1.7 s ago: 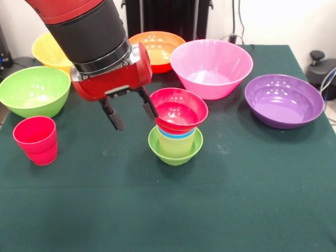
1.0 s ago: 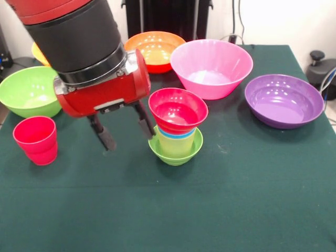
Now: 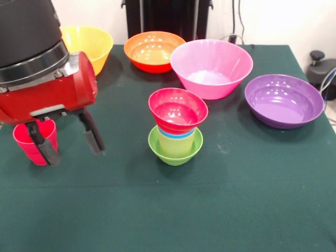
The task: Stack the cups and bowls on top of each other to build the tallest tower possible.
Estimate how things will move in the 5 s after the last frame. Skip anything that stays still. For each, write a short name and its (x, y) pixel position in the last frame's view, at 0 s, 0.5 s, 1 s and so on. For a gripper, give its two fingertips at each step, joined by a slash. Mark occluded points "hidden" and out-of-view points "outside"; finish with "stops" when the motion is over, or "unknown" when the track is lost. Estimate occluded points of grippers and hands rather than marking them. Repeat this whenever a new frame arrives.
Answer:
gripper: (96, 152)/(63, 160) (83, 152)/(51, 160) (68, 146)/(38, 151) (69, 136)/(41, 141) (77, 126)/(51, 131) (70, 121)/(44, 124) (70, 120)/(45, 123) (72, 120)/(47, 122) (64, 117)/(39, 119) (59, 117)/(35, 118) (61, 118)/(38, 119)

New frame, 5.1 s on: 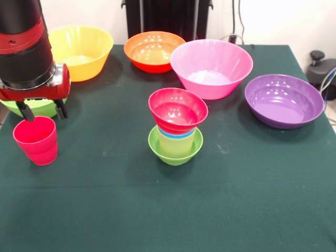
gripper: (61, 118)/(37, 119) (57, 124)/(33, 125) (56, 132)/(32, 132) (60, 137)/(35, 138) (64, 136)/(40, 137) (63, 134)/(39, 135) (58, 131)/(34, 131) (64, 134)/(40, 135) (67, 139)/(43, 140) (68, 139)/(45, 140) (68, 135)/(45, 135)

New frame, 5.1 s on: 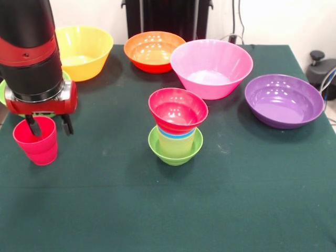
pinkish-red plastic cup: (36, 140) (36, 140) (36, 140) (36, 140) (38, 139) (42, 139) (44, 138) (44, 138) (45, 137) (45, 133) (43, 134)
gripper: (67, 134)/(44, 135) (68, 131)/(46, 131) (74, 130)/(52, 130) (77, 131)/(56, 131) (74, 137)/(52, 137) (70, 138)/(48, 139) (65, 139)/(43, 138) (66, 137)/(45, 137) (75, 140)/(56, 139) (64, 139)/(64, 139) (65, 138)/(65, 138)

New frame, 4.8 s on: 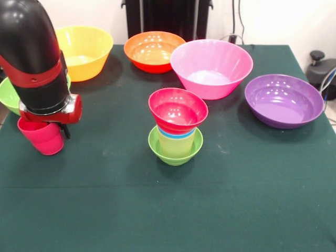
pinkish-red plastic cup: (42, 133) (45, 135) (44, 138) (35, 136) (38, 114) (54, 81) (70, 67) (87, 59) (104, 52) (128, 55) (167, 57)
gripper: (64, 138)/(64, 138) (67, 140)/(67, 140) (69, 145)/(69, 145) (62, 147)/(62, 147) (66, 129)/(66, 129) (84, 95)/(84, 95) (102, 82)/(102, 82) (118, 74)/(118, 74) (133, 71)/(133, 71) (157, 74)/(157, 74) (194, 76)/(194, 76)

